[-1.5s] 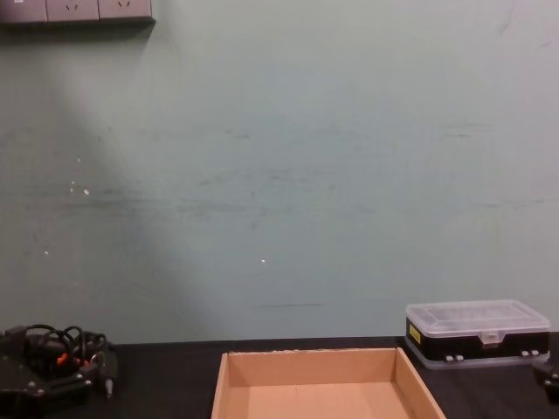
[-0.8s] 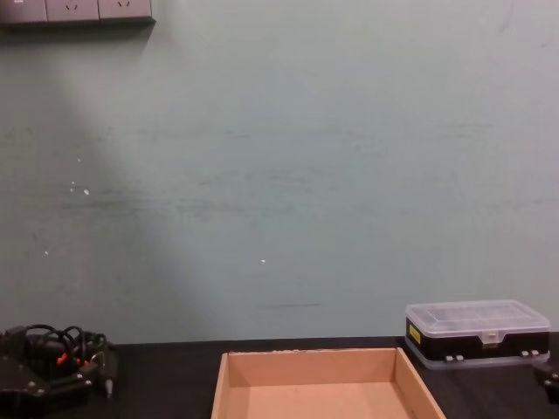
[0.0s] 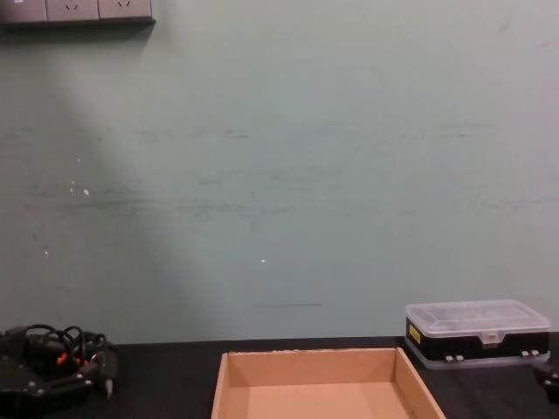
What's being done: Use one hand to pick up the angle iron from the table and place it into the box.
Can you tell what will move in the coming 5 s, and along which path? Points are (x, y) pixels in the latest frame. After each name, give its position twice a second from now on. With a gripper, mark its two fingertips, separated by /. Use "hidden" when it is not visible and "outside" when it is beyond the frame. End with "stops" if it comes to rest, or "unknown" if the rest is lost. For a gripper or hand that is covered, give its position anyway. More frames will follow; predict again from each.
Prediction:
robot's right gripper: (539, 373)/outside (539, 373)/outside (547, 324)/outside (540, 243)/outside (510, 220)/(529, 169) (511, 297)/(487, 231) (530, 387)/(477, 308) outside/(476, 408) outside outside outside

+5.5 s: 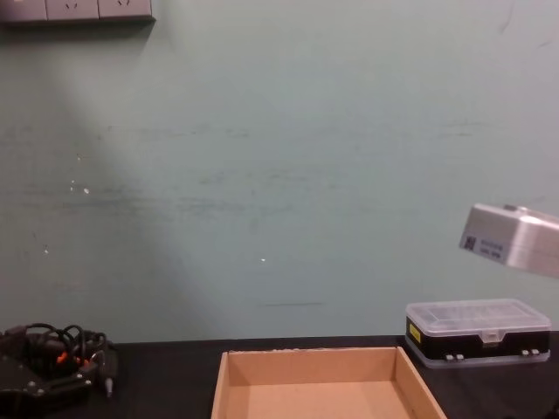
silver angle iron bracket: hidden hidden hidden hidden hidden hidden (357, 344) (363, 374) (368, 404) (368, 417) (368, 417)
robot's right gripper: outside outside outside outside outside (379, 399)/(376, 393) (354, 324)/(354, 319) (355, 374)/(355, 370) (362, 393)/(362, 388) (361, 403)/(361, 373) (363, 400)/(366, 344)

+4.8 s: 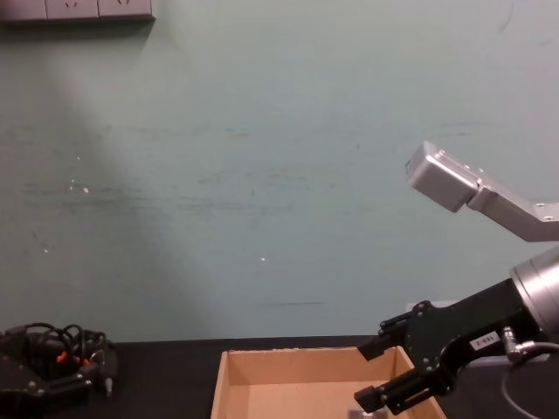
robot's right gripper: (363, 401)/(364, 355) (360, 387)/(367, 328) (367, 316)/(376, 262) (402, 307)/(399, 244) (426, 389)/(415, 311) outside outside outside outside outside outside

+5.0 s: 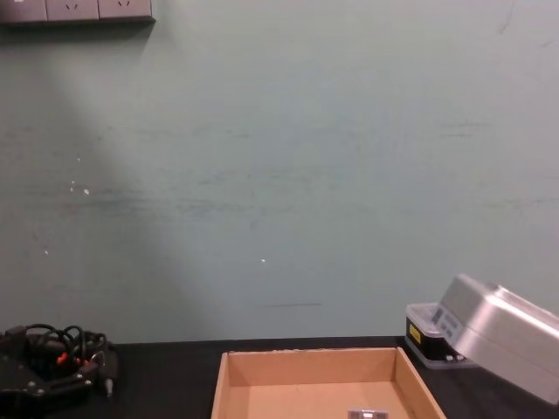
silver angle iron bracket: hidden hidden hidden hidden (337, 416) (328, 337) (314, 335) (296, 359) (276, 384) (261, 404) (261, 404)
robot's right gripper: outside outside outside outside outside (329, 332)/(332, 323) (315, 336)/(318, 329) (296, 370)/(299, 363) (289, 376)/(293, 368) (281, 384)/(294, 360) (277, 391)/(301, 345)

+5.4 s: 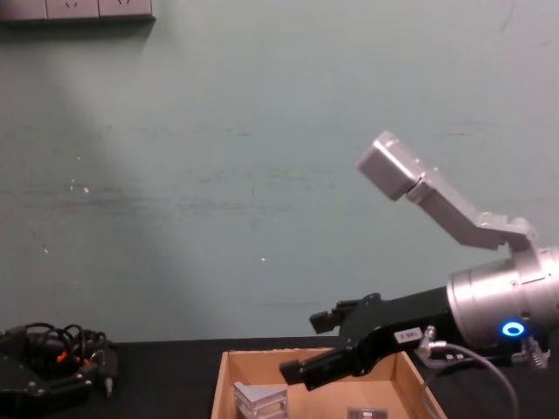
robot's right gripper: (287, 375)/(314, 326) (315, 323)/(341, 272) (385, 400)/(394, 326) outside/(398, 413) outside outside outside outside outside outside outside

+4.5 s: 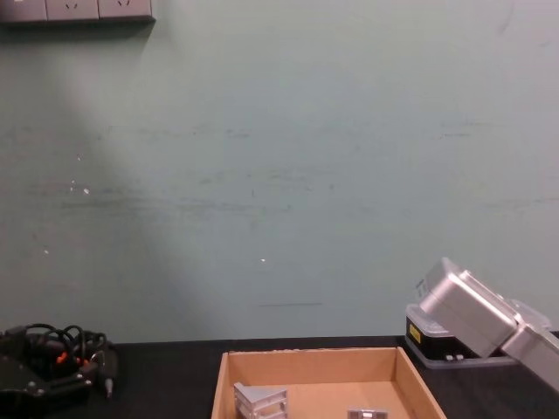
silver angle iron bracket: hidden hidden hidden (319, 340) (311, 365) (303, 390) (298, 405) hidden hidden hidden hidden
robot's right gripper: outside outside (309, 414)/(319, 381) (312, 346)/(325, 322) (282, 384)/(295, 358) (284, 408)/(295, 380) outside/(301, 389) outside/(307, 372) (301, 362)/(334, 311) (406, 308)/(451, 271) (461, 317)/(512, 282)

